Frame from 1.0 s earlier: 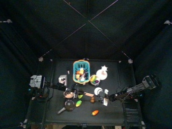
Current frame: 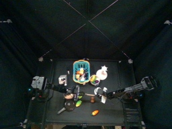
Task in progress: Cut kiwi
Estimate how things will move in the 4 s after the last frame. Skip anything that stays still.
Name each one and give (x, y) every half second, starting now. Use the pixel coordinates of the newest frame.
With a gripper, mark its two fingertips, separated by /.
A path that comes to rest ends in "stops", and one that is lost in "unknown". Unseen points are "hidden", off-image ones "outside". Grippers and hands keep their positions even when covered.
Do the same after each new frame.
toy knife with pink blade: (88, 95) (89, 96) (90, 97) (90, 98) stops
left gripper: (85, 95)/(85, 93) (86, 96)/(86, 95) (87, 97)/(87, 96) (87, 98)/(87, 97) stops
right gripper: (95, 97)/(96, 93) (96, 98)/(97, 94) (96, 100)/(97, 95) (95, 101)/(97, 97) (95, 101)/(96, 97) (95, 101)/(96, 97) stops

